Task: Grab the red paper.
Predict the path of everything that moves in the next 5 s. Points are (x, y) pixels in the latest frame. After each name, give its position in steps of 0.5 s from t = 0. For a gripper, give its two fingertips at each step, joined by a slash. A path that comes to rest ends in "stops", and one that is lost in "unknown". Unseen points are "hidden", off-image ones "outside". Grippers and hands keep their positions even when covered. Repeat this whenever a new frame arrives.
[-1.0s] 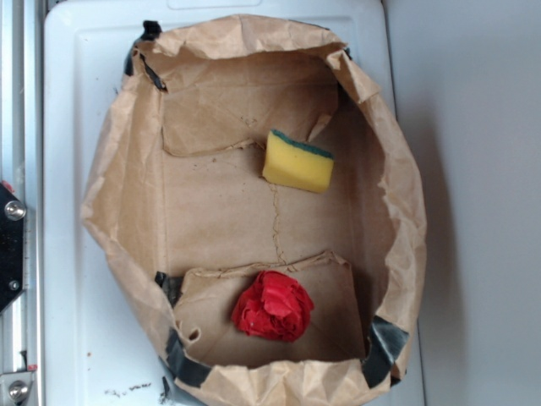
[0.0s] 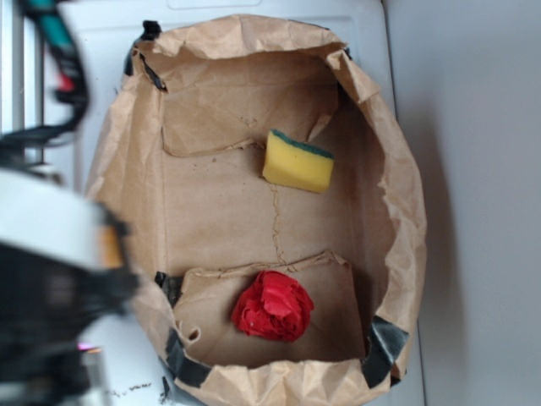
black robot gripper: (72, 233)/(72, 347) (202, 228)/(213, 345) (232, 227)/(275, 334) (244, 235)/(294, 334) (243, 247)/(294, 340) (248, 254)/(294, 343) (252, 261)/(294, 347) (248, 263)/(260, 350) (247, 261)/(260, 347) (257, 271)/(274, 337) (268, 279)/(283, 330)

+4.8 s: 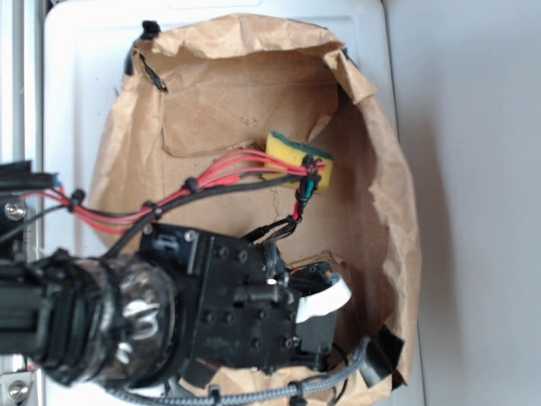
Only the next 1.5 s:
black robot gripper: (262, 279)/(279, 330) (278, 279)/(290, 330) (300, 234)/(306, 288) (308, 164)/(311, 220)

